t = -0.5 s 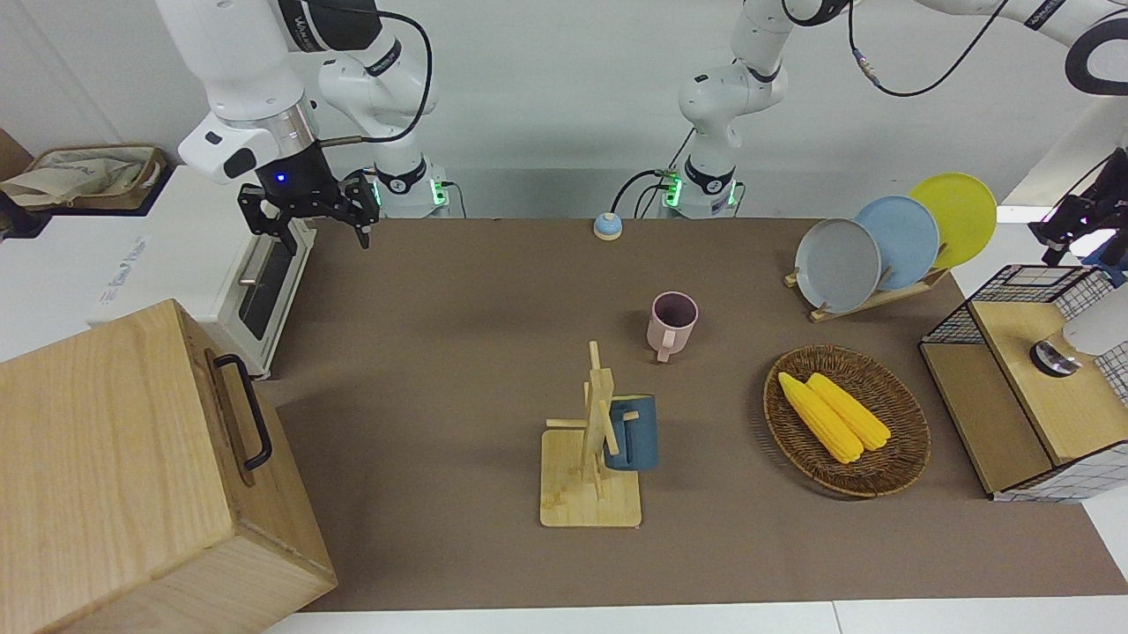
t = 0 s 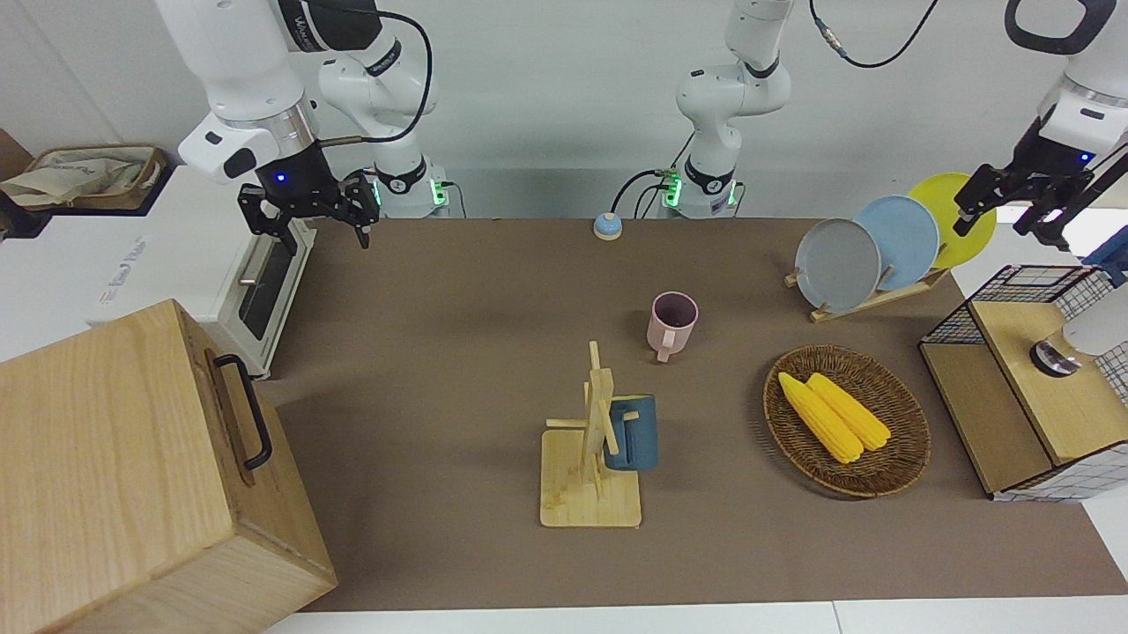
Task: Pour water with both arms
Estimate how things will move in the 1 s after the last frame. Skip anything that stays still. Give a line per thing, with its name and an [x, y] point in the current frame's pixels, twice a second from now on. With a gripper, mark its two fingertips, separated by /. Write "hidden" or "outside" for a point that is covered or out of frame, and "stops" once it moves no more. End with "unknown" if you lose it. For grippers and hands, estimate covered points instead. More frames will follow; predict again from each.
right gripper: [961, 234]/[1021, 234] [855, 236]/[916, 234] [805, 232]/[870, 234]

